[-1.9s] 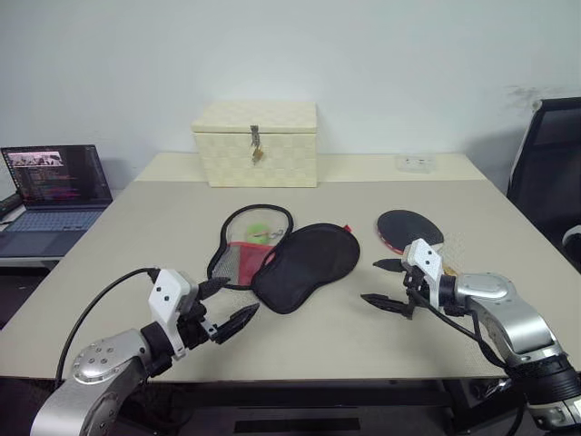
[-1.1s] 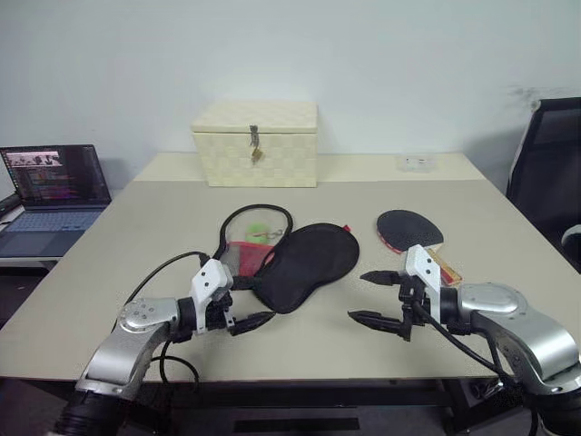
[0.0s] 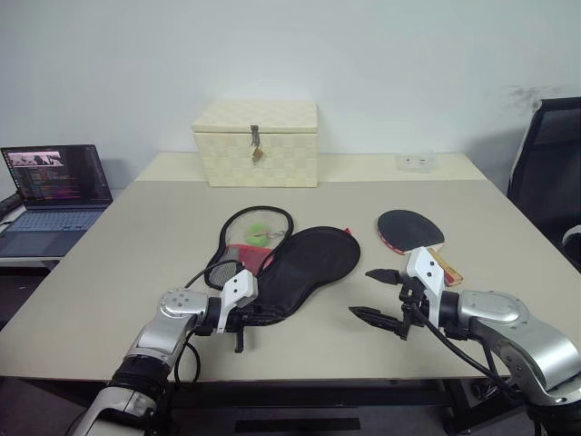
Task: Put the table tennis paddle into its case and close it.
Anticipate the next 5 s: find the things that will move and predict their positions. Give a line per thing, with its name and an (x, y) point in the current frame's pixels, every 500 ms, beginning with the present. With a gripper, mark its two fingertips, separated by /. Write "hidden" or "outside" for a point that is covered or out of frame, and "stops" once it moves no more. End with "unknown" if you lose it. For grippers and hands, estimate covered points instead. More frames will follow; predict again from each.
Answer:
black and red paddle case: (281, 261) (300, 263) (298, 260) (294, 259) (295, 258) (295, 257) (292, 257) (304, 275) (313, 281) stops
green ball zipper charm: (259, 234) (268, 233) (263, 234) (259, 235) (259, 234) (259, 233) (259, 233) (268, 239) (275, 243) stops
left gripper: (279, 312)/(284, 318) (320, 309)/(322, 314) (344, 300)/(351, 317) (278, 281)/(291, 304) (238, 285)/(252, 309) (235, 285)/(249, 310) (243, 285)/(256, 313) (258, 292)/(268, 324) (266, 296)/(273, 330) (270, 292)/(277, 325) (275, 283)/(282, 316)
right gripper: (365, 273)/(349, 308) (378, 272)/(362, 307) (385, 272)/(369, 307) (368, 268)/(346, 291) (343, 265)/(322, 290) (321, 265)/(302, 287) (312, 282)/(306, 290) (342, 306)/(338, 310) (360, 310)/(356, 314) (387, 276)/(375, 292) (425, 235)/(410, 258)

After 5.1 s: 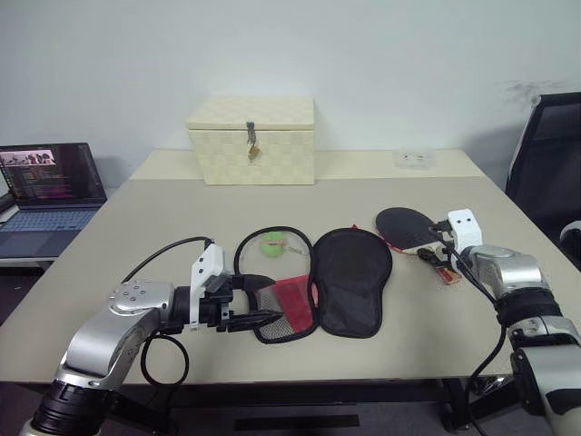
table tennis paddle: (413, 238) (412, 238) (412, 237) (412, 230) (412, 223) (377, 234) (361, 253) (353, 261) (350, 264) stops
left gripper: (276, 282)/(283, 314) (275, 282)/(283, 314) (274, 281)/(282, 313) (271, 278)/(279, 310) (267, 275)/(275, 306) (261, 276)/(268, 307) stops
right gripper: (432, 227)/(417, 252) (431, 230)/(413, 255) (431, 236)/(415, 254) (432, 237)/(417, 251) (434, 237)/(418, 247) (397, 252)/(382, 259) (376, 272)/(364, 279) (368, 280)/(355, 287) (359, 258)/(338, 282) (365, 273)/(339, 300) (370, 316)/(345, 336)

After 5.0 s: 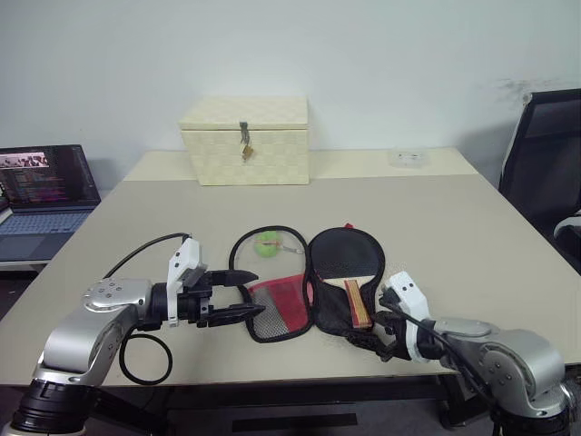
black and red paddle case: (309, 282) (310, 282) (311, 282) (323, 280) (339, 275) (352, 279) (356, 279) (346, 281) (324, 290) (301, 299) (290, 308)
table tennis paddle: (347, 267) (348, 268) (349, 269) (359, 270) (358, 269) (353, 269) (356, 269) (347, 271) (324, 279) (302, 287) (291, 296)
green ball zipper charm: (268, 243) (270, 243) (272, 243) (282, 240) (284, 233) hidden (279, 243) (273, 245) (262, 247) (251, 249) (246, 249)
left gripper: (259, 277)/(266, 308) (243, 279)/(248, 298) (227, 280)/(230, 287) (256, 267)/(257, 270) (303, 249)/(304, 253) (310, 251)/(310, 254) (269, 268)/(270, 271) (266, 270)/(266, 274) (257, 286)/(258, 290) (249, 301)/(249, 306) (242, 311)/(242, 316)
right gripper: (370, 316)/(345, 336) (378, 300)/(356, 325) (385, 284)/(368, 314) (390, 276)/(375, 310) (402, 272)/(385, 302) (411, 265)/(387, 287) (390, 265)/(367, 290) (374, 268)/(355, 291) (346, 285)/(333, 301) (317, 301)/(310, 310) (305, 315)/(301, 319)

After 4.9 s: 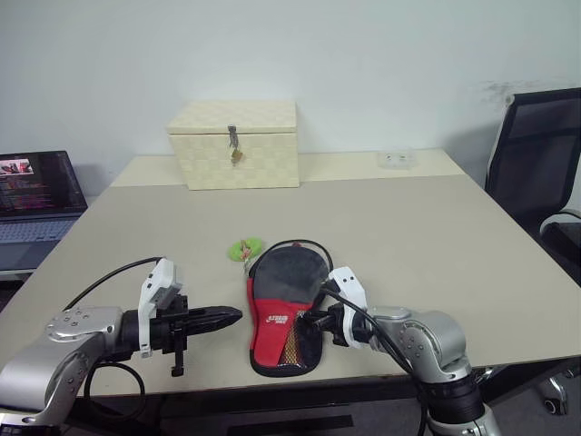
black and red paddle case: (289, 307) (293, 312) (294, 313) (297, 312) (300, 312) (300, 312) (300, 311) (299, 310) (299, 310) (305, 311) (305, 312)
table tennis paddle: (290, 295) (294, 299) (295, 300) (299, 299) (302, 298) (302, 298) (302, 298) (301, 297) (300, 297) (308, 298) (308, 300)
green ball zipper charm: (245, 249) (247, 252) (248, 253) (253, 250) (259, 248) (258, 247) (258, 246) (271, 230) (281, 216) hidden (381, 266)
left gripper: (241, 312)/(241, 316) (244, 310)/(244, 314) (242, 303)/(243, 307) (229, 268)/(244, 278) (230, 238)/(256, 251) (252, 247)/(269, 254) (258, 250)/(260, 253) (271, 233)/(274, 236) (291, 219)/(295, 223) (351, 244)/(352, 249) (375, 261)/(375, 267)
right gripper: (304, 314)/(300, 318) (309, 318)/(305, 322) (323, 306)/(308, 328) (313, 288)/(292, 314) (299, 274)/(276, 299) (302, 272)/(279, 298) (288, 279)/(270, 302) (290, 287)/(272, 311) (291, 297)/(273, 321) (295, 303)/(276, 328) (294, 306)/(275, 331)

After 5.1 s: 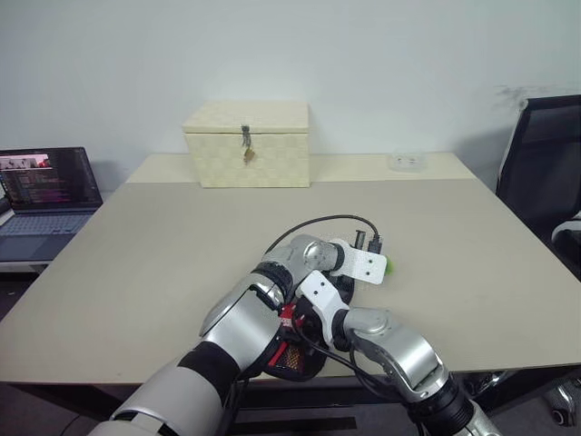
black and red paddle case: (304, 312) (302, 312) (301, 312) (302, 312) (303, 312) (298, 313) (291, 314) (287, 315) (296, 313) stops
table tennis paddle: (308, 300) (306, 300) (305, 300) (306, 300) (307, 300) (302, 300) (294, 301) (288, 302) (298, 301) stops
green ball zipper charm: (381, 266) (370, 267) (372, 266) (373, 267) (373, 268) (369, 268) (361, 267) (354, 268) (360, 265) stops
left gripper: (378, 264)/(378, 270) (371, 236)/(374, 272) (287, 196)/(307, 221) (265, 228)/(282, 255) (261, 261)/(274, 293) (263, 273)/(274, 308) (268, 273)/(279, 307) (274, 271)/(286, 304) (271, 277)/(283, 308) (290, 272)/(300, 302) (292, 276)/(300, 306)
right gripper: (293, 307)/(274, 332) (289, 304)/(269, 329) (302, 274)/(283, 305) (318, 261)/(303, 281) (332, 254)/(323, 264) (329, 253)/(326, 257) (317, 253)/(314, 257) (304, 252)/(300, 256) (349, 213)/(324, 229) (375, 252)/(355, 274) (358, 263)/(343, 287)

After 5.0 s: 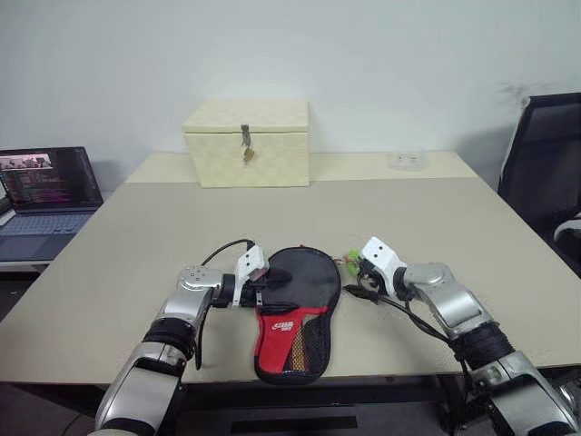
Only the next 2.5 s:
black and red paddle case: (296, 313) (298, 314) (302, 315) (308, 318) (312, 318) (305, 319)
table tennis paddle: (298, 301) (299, 301) (304, 302) (310, 305) (315, 305) (308, 306)
green ball zipper charm: (358, 263) (365, 275) (376, 328) (358, 408) (336, 421) (326, 412)
left gripper: (292, 276)/(300, 306) (296, 282)/(299, 314) (300, 282)/(304, 314) (309, 282)/(313, 314) (312, 279)/(318, 311) (300, 282)/(308, 313)
right gripper: (358, 263)/(343, 287) (366, 276)/(363, 284) (378, 334)/(374, 343) (365, 417)/(362, 425) (352, 410)/(342, 433) (359, 298)/(350, 326)

